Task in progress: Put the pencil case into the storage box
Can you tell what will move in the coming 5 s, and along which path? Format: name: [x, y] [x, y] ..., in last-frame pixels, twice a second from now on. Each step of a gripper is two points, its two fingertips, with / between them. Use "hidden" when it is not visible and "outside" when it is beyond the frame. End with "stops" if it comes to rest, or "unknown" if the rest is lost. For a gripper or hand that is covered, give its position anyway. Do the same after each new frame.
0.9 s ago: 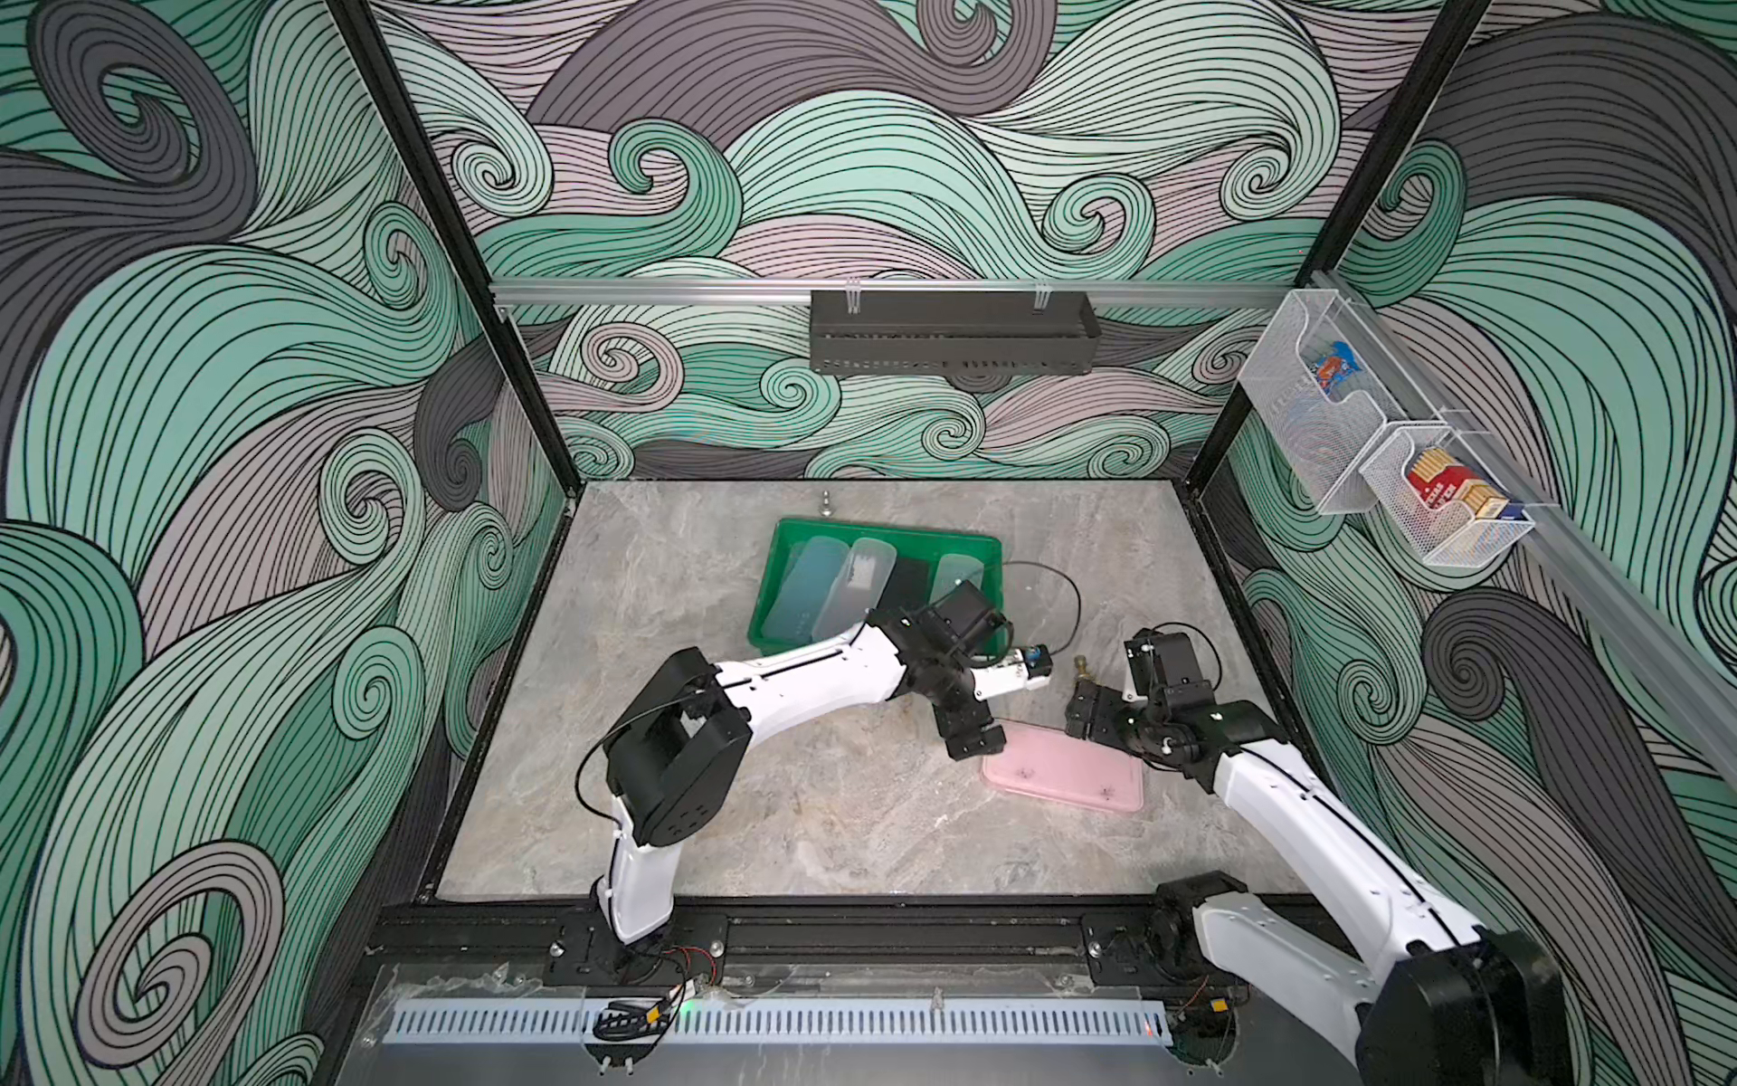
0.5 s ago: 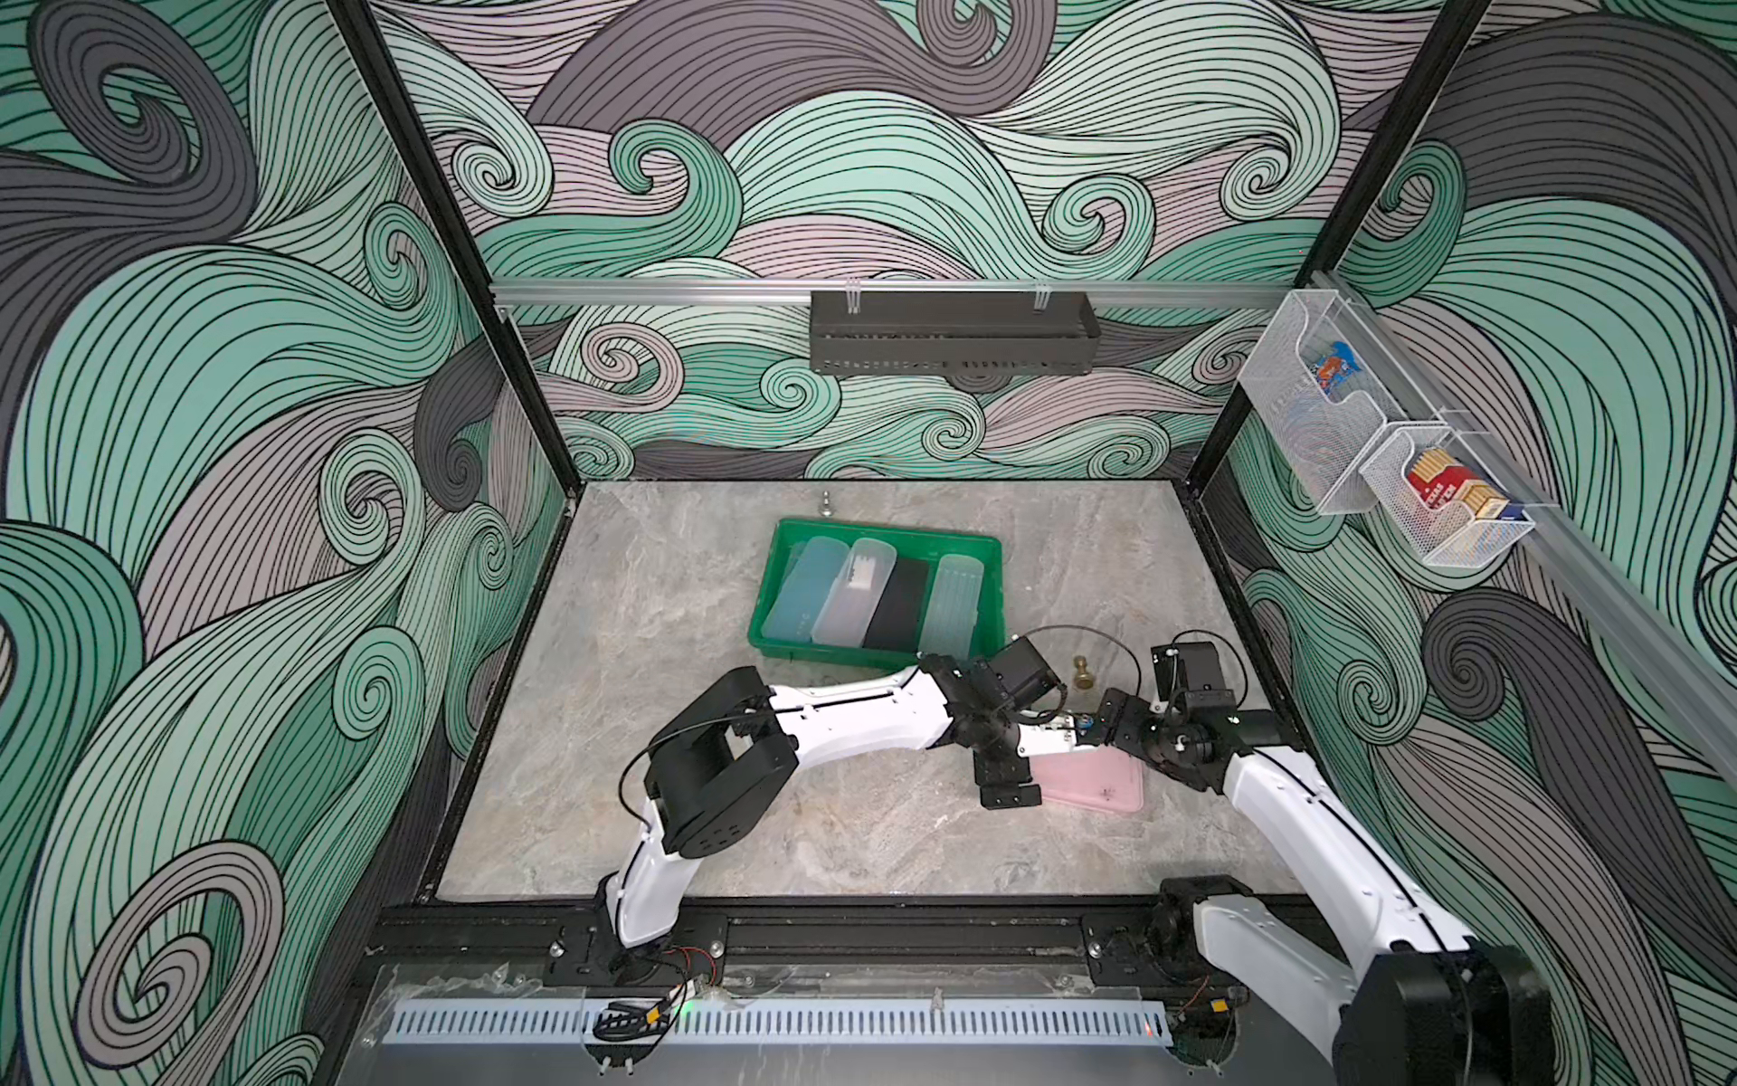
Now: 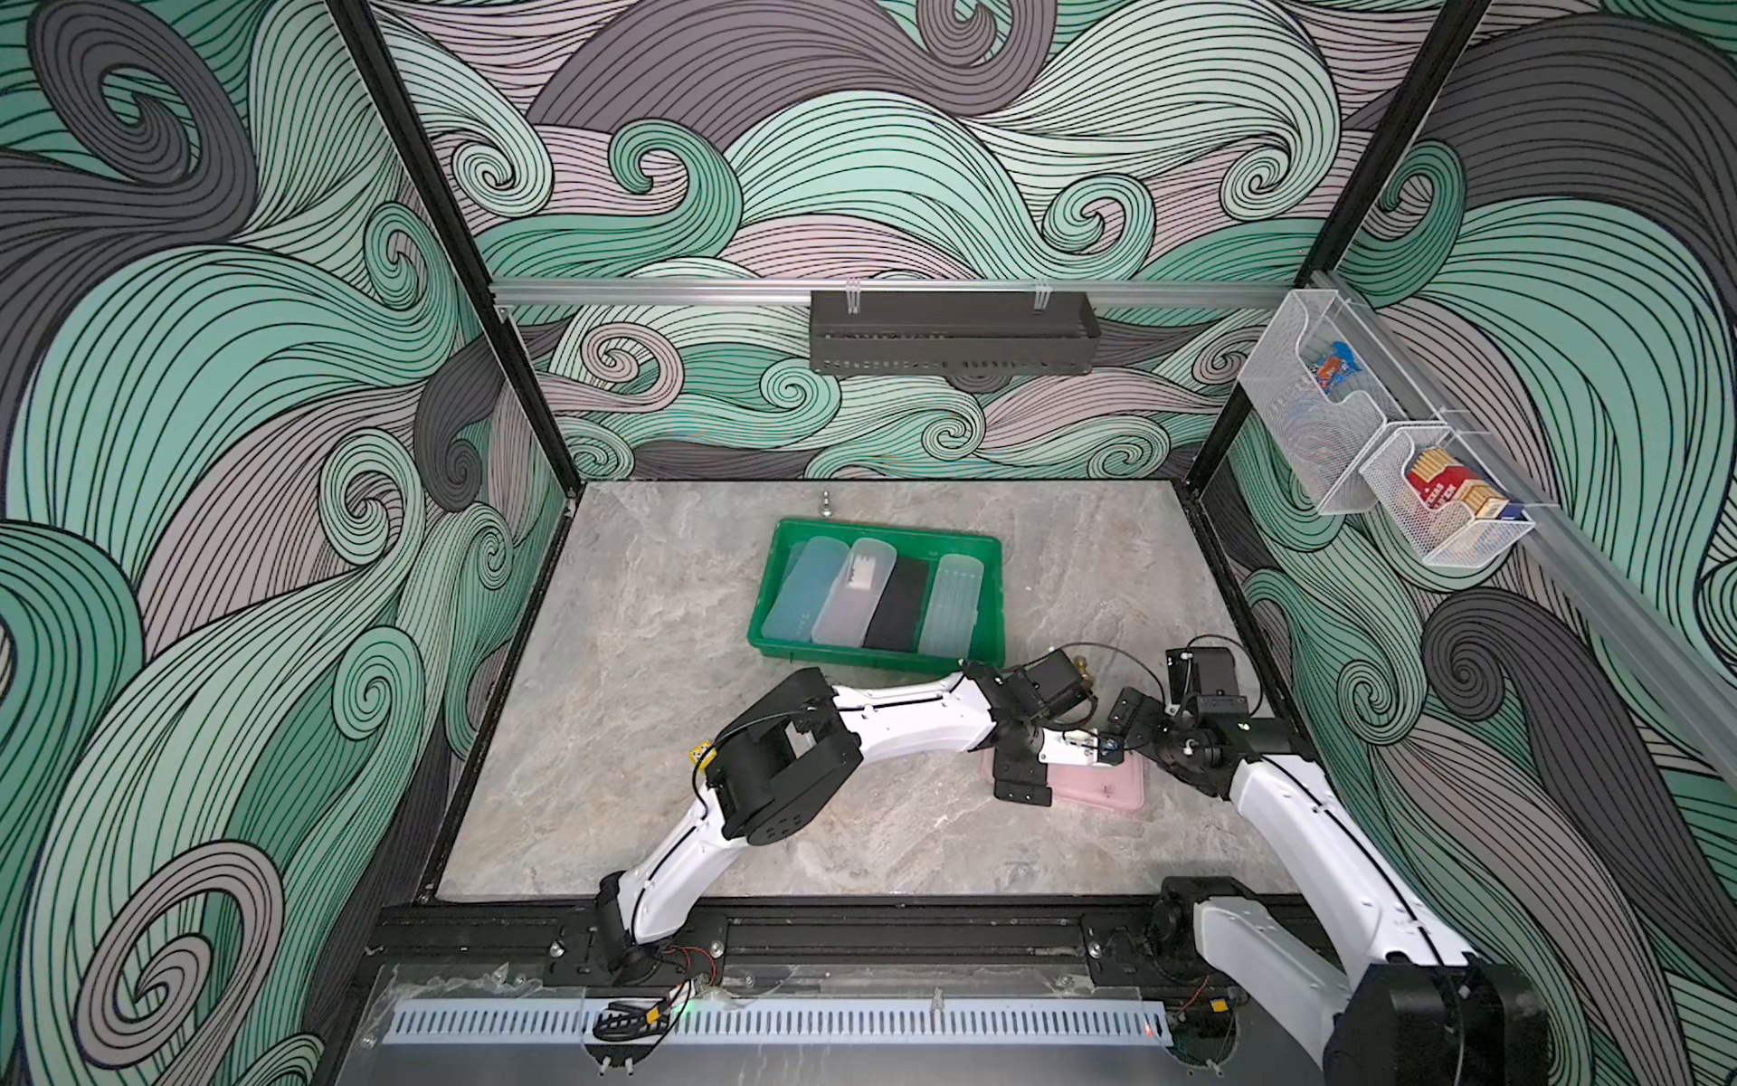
pink pencil case: [1061, 768] [1069, 776] [1071, 766] [1056, 772] [1044, 764] [1028, 705] [941, 589] [923, 590] [926, 603] [934, 608] [941, 616]
left gripper: [999, 798]/[1048, 804] [1007, 793]/[1056, 798] [1013, 797]/[1062, 794] [1004, 807]/[1053, 800] [999, 801]/[1048, 791] [988, 750]/[1035, 732] [936, 639]/[969, 607] [937, 620]/[964, 596] [941, 635]/[970, 612] [948, 643]/[978, 620] [950, 654]/[980, 625]
right gripper: [1105, 736]/[1124, 690] [1110, 728]/[1132, 681] [1112, 685]/[1132, 643] [1113, 669]/[1132, 628] [1113, 668]/[1132, 627] [1111, 668]/[1132, 627] stops

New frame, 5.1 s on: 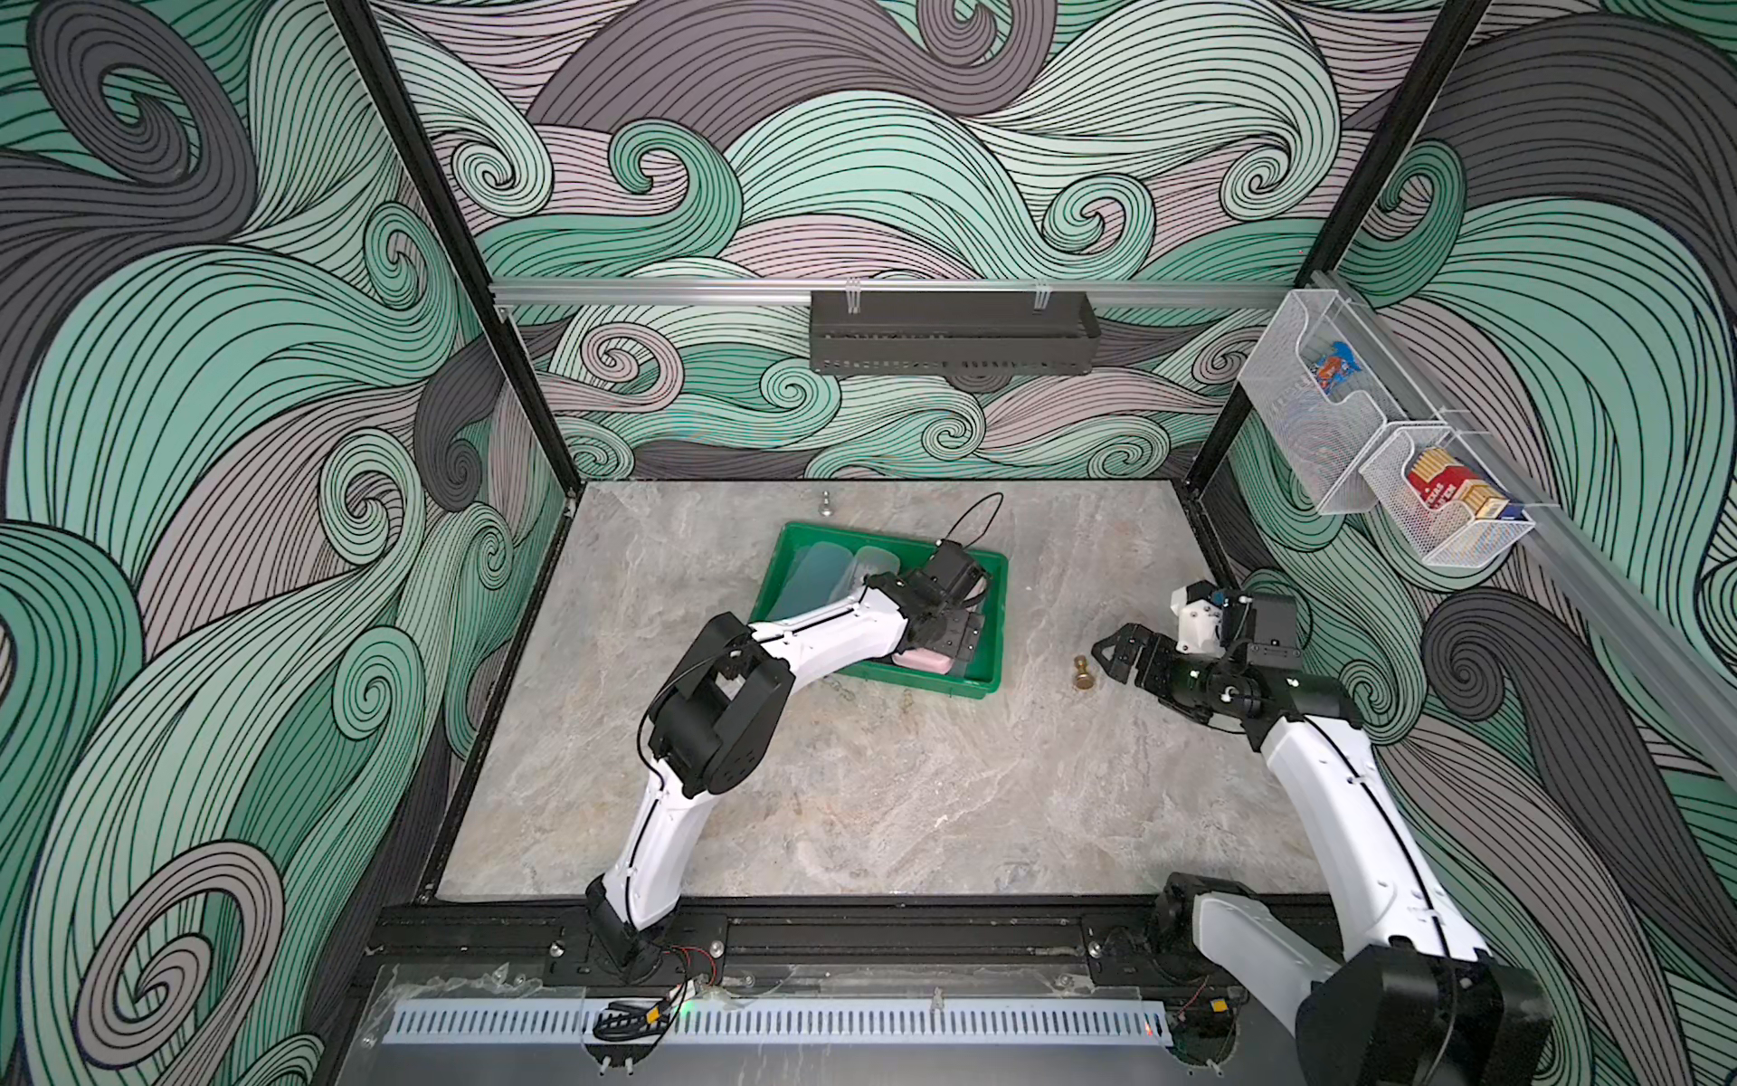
pink pencil case: [942, 619] [942, 614] [949, 618] [950, 619] [950, 619] [961, 615] [981, 609] stops
green storage box: [879, 605] [879, 605] [879, 605] [879, 605] [879, 605] [892, 605] [913, 605] stops
frosted white pencil case: [852, 600] [852, 600] [852, 600] [852, 600] [852, 600] [863, 602] [883, 603] stops
black pencil case: [896, 614] [896, 614] [896, 614] [896, 614] [896, 614] [909, 614] [929, 611] stops
left gripper: [950, 657]/[980, 627] [950, 649]/[980, 616] [941, 644]/[957, 603] [846, 604]/[846, 561] [803, 616]/[802, 579] [815, 630]/[807, 597] [837, 635]/[824, 607] [791, 624]/[782, 584] [757, 659]/[756, 617] [739, 674]/[741, 629] [741, 695]/[755, 644]
right gripper: [1096, 668]/[1118, 627] [1088, 668]/[1110, 627] [1075, 668]/[1099, 629] [1046, 679]/[1062, 641] [1013, 645]/[1023, 604] [1007, 627]/[1013, 588] [1024, 616]/[1032, 578] [1068, 633]/[1080, 597] [1084, 655]/[1089, 616] [1062, 668]/[1062, 623] [1056, 665]/[1053, 619]

